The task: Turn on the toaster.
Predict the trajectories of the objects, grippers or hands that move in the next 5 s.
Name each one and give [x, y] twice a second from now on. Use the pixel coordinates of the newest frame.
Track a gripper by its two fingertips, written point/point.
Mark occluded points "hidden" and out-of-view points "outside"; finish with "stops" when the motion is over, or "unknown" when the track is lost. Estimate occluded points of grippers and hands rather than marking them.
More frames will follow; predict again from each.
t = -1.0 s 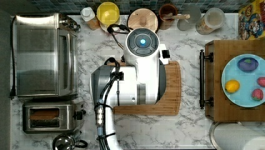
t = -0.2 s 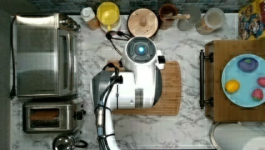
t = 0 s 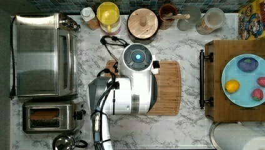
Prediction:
gripper: [129, 79]/[126, 76] [115, 91]/[112, 90] [96, 104]/[92, 103] [75, 116]/[71, 116] [73, 119]/[69, 119] [81, 115]/[77, 115] [83, 117]/[79, 116] [82, 115]/[78, 115] [84, 115]/[81, 114] [86, 113]/[82, 113] [86, 111]/[82, 111]

